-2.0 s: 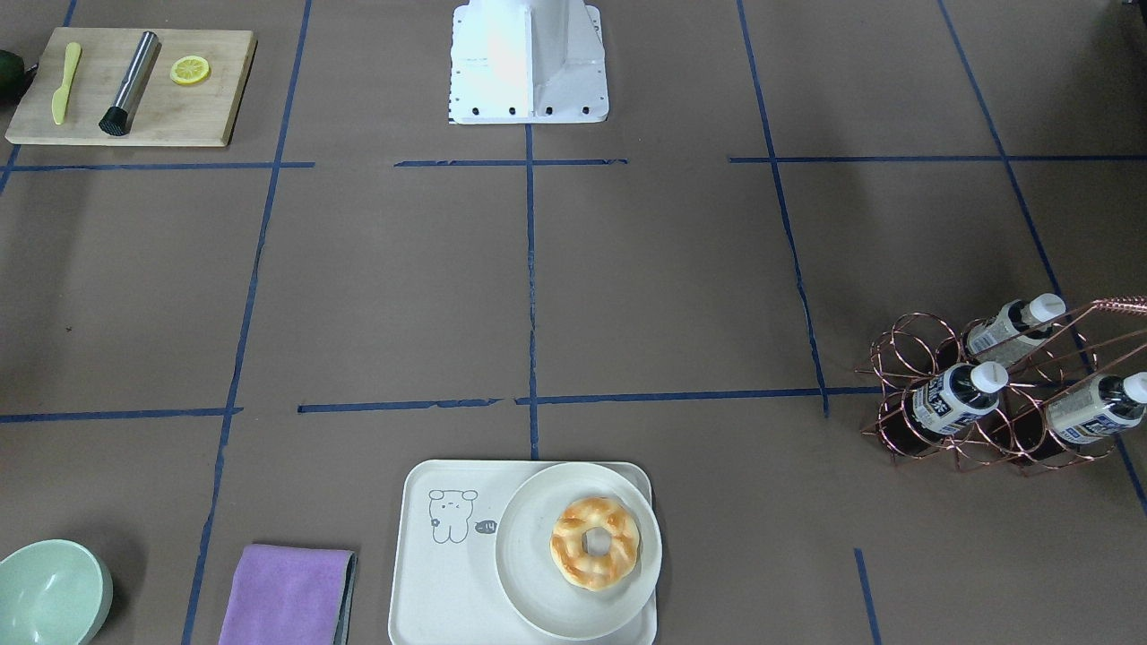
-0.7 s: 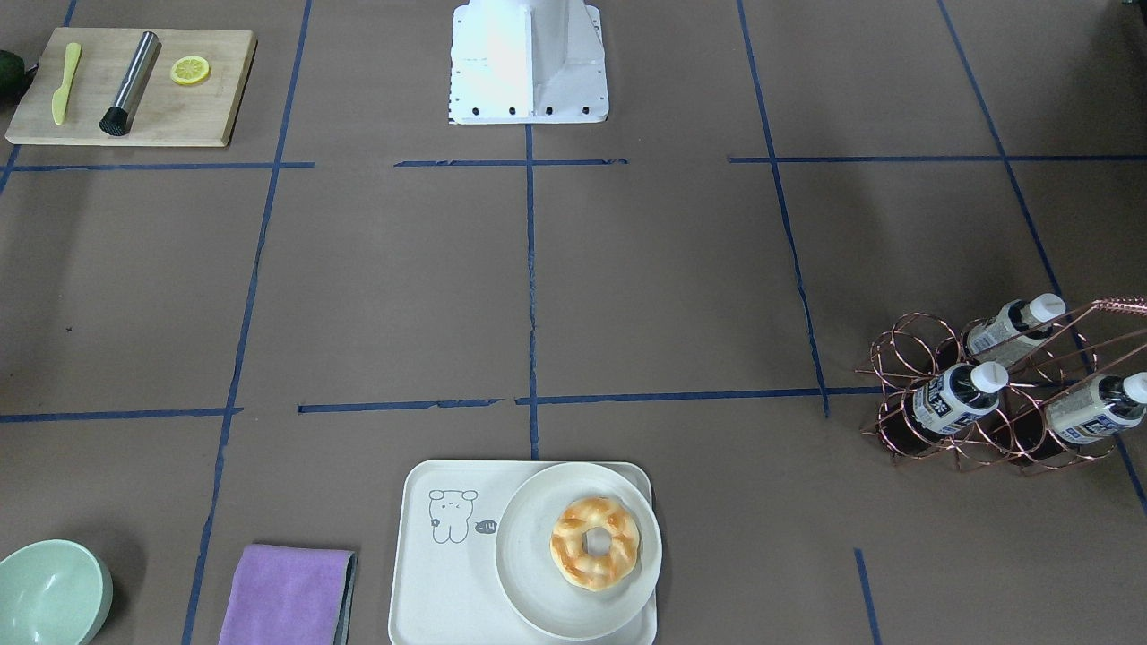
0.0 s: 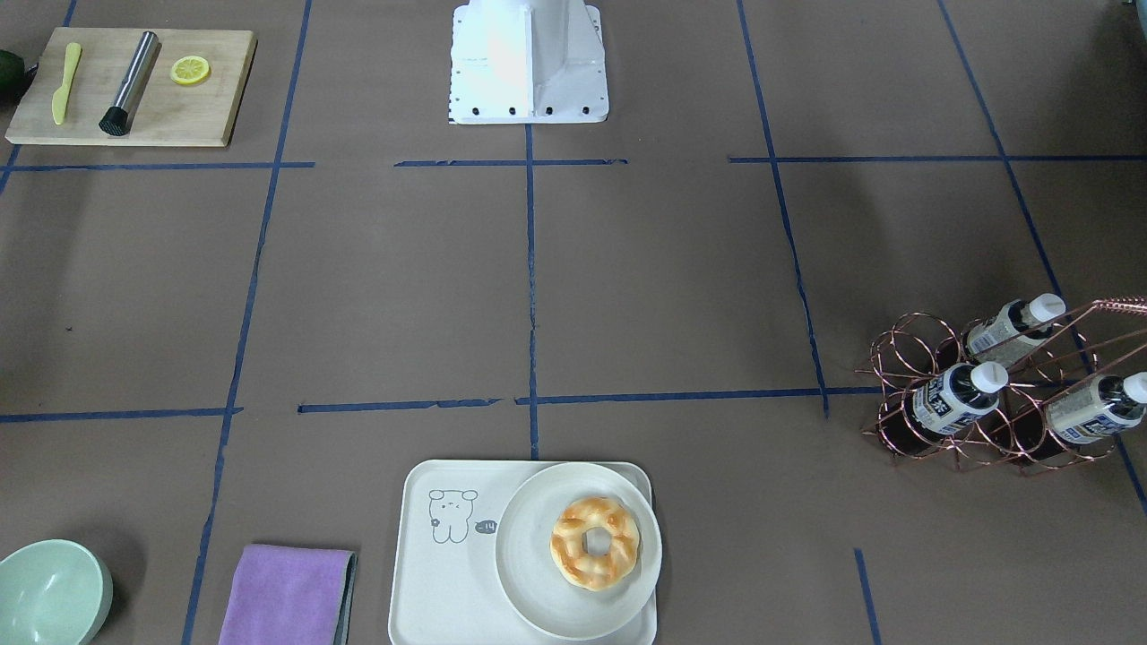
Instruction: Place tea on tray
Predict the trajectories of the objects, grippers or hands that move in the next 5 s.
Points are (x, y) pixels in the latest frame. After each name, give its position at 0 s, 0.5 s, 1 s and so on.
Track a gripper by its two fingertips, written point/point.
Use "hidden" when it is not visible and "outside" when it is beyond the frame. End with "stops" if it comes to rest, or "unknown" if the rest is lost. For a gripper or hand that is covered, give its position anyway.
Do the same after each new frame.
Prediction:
tea bottle with white cap: (1002, 333) (1002, 333) (1002, 333) (1002, 333) (1002, 333) (1001, 333) (1001, 333) (1000, 333) (1019, 334) (1044, 328) (1052, 307)
robot's left gripper: outside outside/(1094, 246) (1110, 284)/(1046, 278) (1085, 297)/(1025, 295) (1068, 304)/(1016, 303) (1063, 315)/(1016, 313) (1059, 320)/(1018, 318) (1054, 319)/(1025, 318) (1080, 318)/(1053, 317) (1112, 306)/(1085, 305) outside

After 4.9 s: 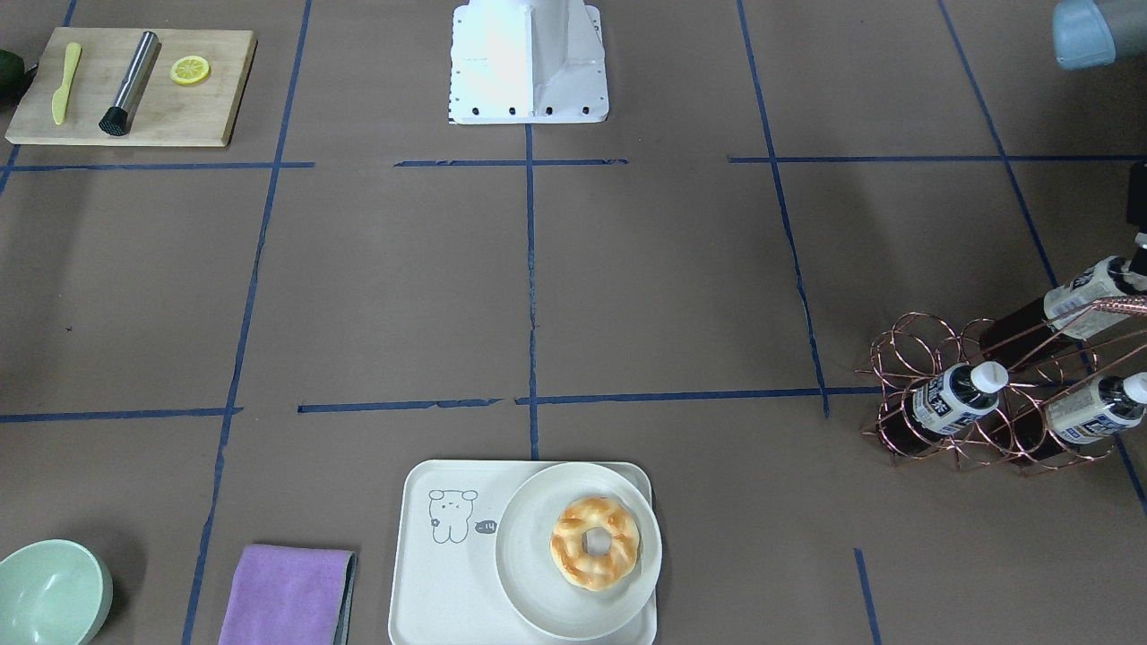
tea bottle with white cap: (1065, 314) (1010, 285) (956, 256) (851, 247) (694, 260) (559, 305) (538, 311) stops
robot's left gripper: outside/(1139, 277) outside (1099, 198)/(1074, 194) (941, 209)/(912, 209) (737, 221)/(708, 224) (581, 265)/(551, 269) (549, 276)/(521, 281) (558, 272)/(518, 280) (604, 228)/(526, 234) (694, 206)/(616, 207) (853, 218)/(779, 219)

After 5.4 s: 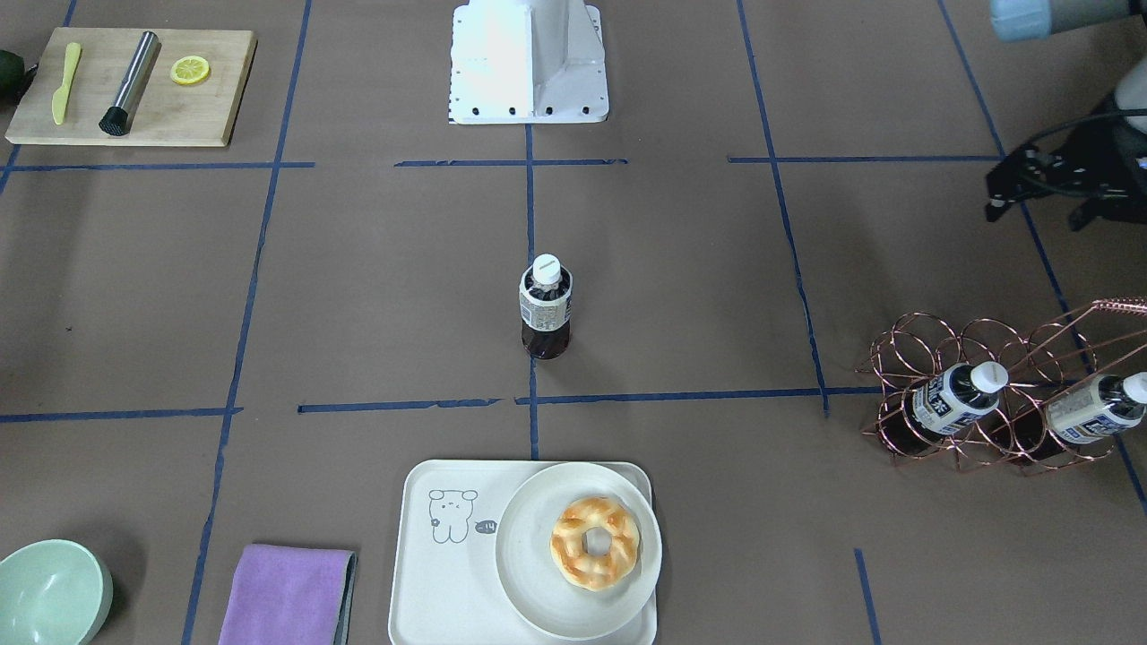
tea bottle with white cap: (545, 308) (545, 308) (545, 308) (545, 308) (545, 308) (545, 308) (545, 308) (545, 308) (545, 308) (538, 318) (527, 333)
robot's left gripper: (1061, 223)/(985, 214) outside outside outside stops
robot's right gripper: outside outside outside (101, 211)/(17, 231) (338, 210)/(257, 224) (483, 239)/(402, 245) (565, 256)/(489, 256) (578, 266)/(515, 265) (572, 275)/(522, 274) (566, 280)/(525, 280) (559, 283)/(532, 282)

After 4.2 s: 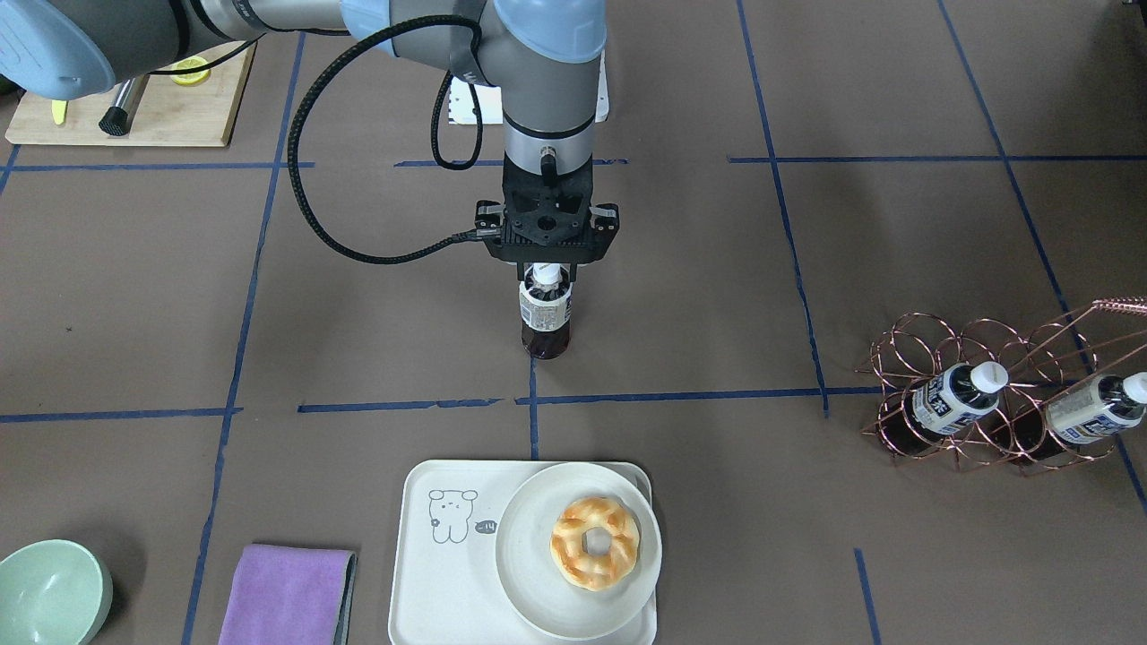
tea bottle with white cap: (545, 308) (534, 323) (523, 338) (496, 385) (450, 466) (431, 502) stops
robot's right gripper: (570, 277)/(523, 277) (565, 281)/(526, 281) (555, 289)/(527, 289) (497, 373)/(465, 373) (438, 490)/(404, 490) (428, 509)/(394, 510) (448, 503)/(398, 504) (485, 481)/(386, 486) (403, 421)/(296, 428) (157, 325)/(44, 347) outside

